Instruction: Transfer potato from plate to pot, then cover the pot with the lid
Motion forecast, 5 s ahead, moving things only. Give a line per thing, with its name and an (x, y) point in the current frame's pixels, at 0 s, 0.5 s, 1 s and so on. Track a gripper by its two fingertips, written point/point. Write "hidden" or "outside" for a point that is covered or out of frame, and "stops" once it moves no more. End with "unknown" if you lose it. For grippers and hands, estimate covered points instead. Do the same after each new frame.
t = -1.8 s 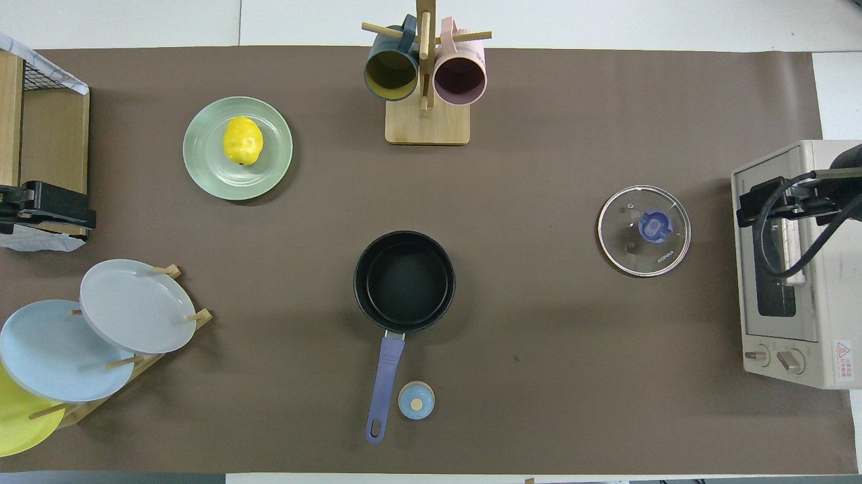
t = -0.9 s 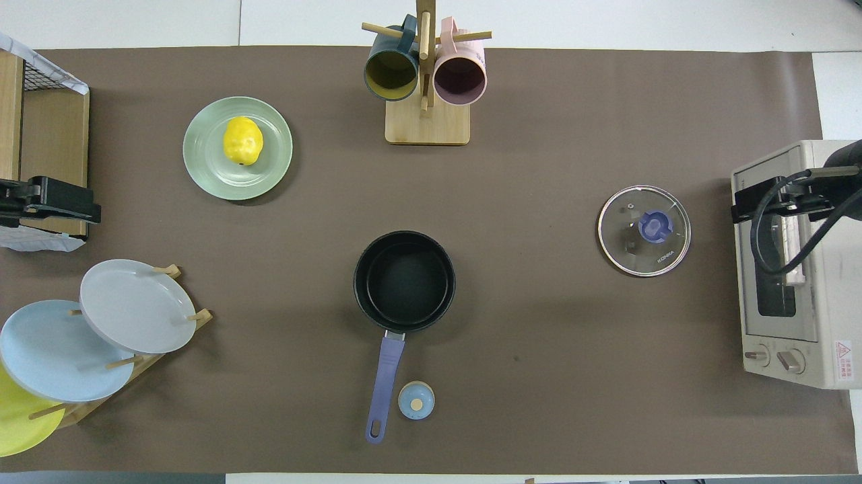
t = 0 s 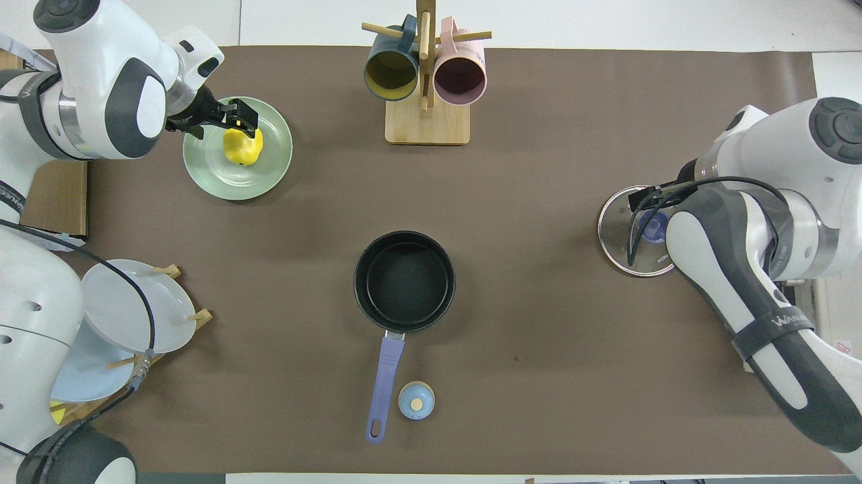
yellow potato: (242, 140) (242, 140) (241, 139) (231, 131) (266, 165) (365, 254) (407, 284) (410, 297) stops
glass lid with blue knob: (644, 231) (644, 231) (644, 231) (645, 230) (642, 229) (620, 226) (570, 226) (551, 230) (540, 233) (533, 234) (522, 233)
robot's left gripper: (250, 131)/(202, 132) (259, 135)/(214, 136) (256, 137)/(219, 139) (254, 133)/(224, 134) (293, 168)/(253, 177) (408, 259)/(373, 268) (422, 270)/(389, 277) (423, 284)/(392, 290) (423, 294)/(393, 300) (430, 289)/(382, 297) (360, 233)/(302, 243)
robot's right gripper: (684, 196)/(634, 206) (668, 208)/(623, 220) (669, 213)/(625, 228) (669, 216)/(635, 228) (664, 220)/(634, 230) (612, 211)/(578, 220) (595, 210)/(559, 220) (568, 219)/(530, 227) (563, 221)/(525, 228) (557, 222)/(520, 229) (545, 223)/(508, 228)

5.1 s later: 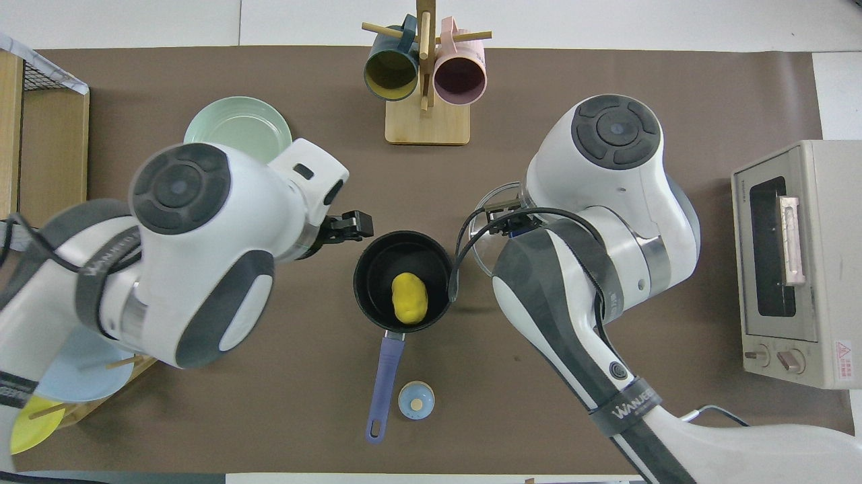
glass lid with blue knob: (519, 233) (407, 280) stops
robot's left gripper: (320, 219)/(258, 229) (143, 218)/(74, 221) (103, 231)/(27, 232) (112, 239)/(35, 237) (105, 231)/(27, 225) (95, 224)/(16, 223) (92, 222)/(13, 224) (95, 217)/(16, 221) stops
robot's right gripper: (532, 226)/(494, 231) (430, 281)/(393, 283) (429, 279)/(392, 281) (425, 280)/(388, 282) (420, 275)/(383, 276) (422, 272)/(385, 273) (423, 271)/(384, 273) (433, 264)/(379, 267) (545, 223)/(482, 227) (730, 220)/(655, 229) (770, 225)/(696, 229)

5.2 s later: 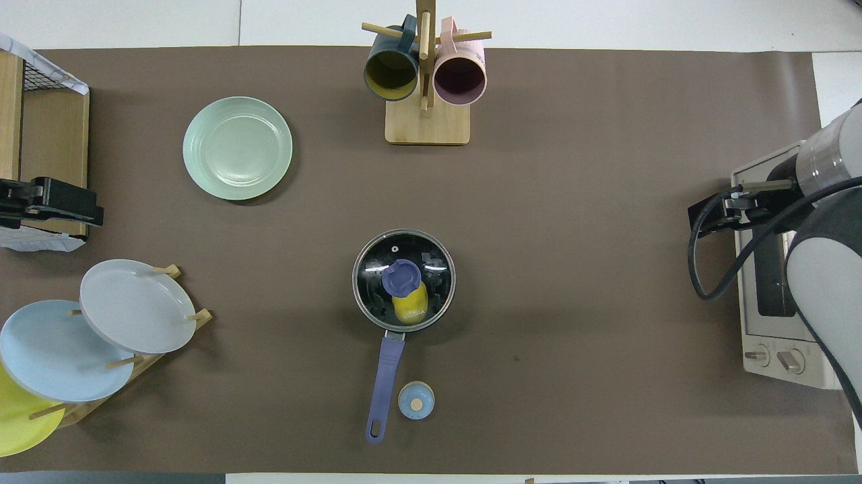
robot's right gripper: (773, 226)/(698, 229) (783, 225)/(708, 227) (792, 226)/(717, 226) (791, 225)/(716, 226) (790, 226)/(715, 227) (789, 226)/(715, 227) (789, 226)/(715, 227) (789, 226)/(715, 227) (789, 225)/(714, 226) (773, 217)/(702, 217) (791, 212)/(720, 217)

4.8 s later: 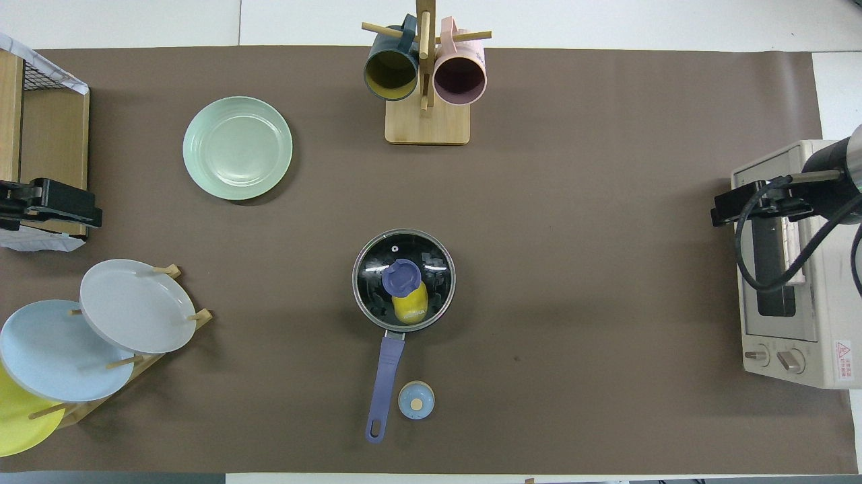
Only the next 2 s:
robot's right gripper: (788, 213)/(717, 217) (787, 209)/(717, 214) (821, 205)/(750, 204) (809, 209)/(734, 216) (803, 211)/(730, 216)

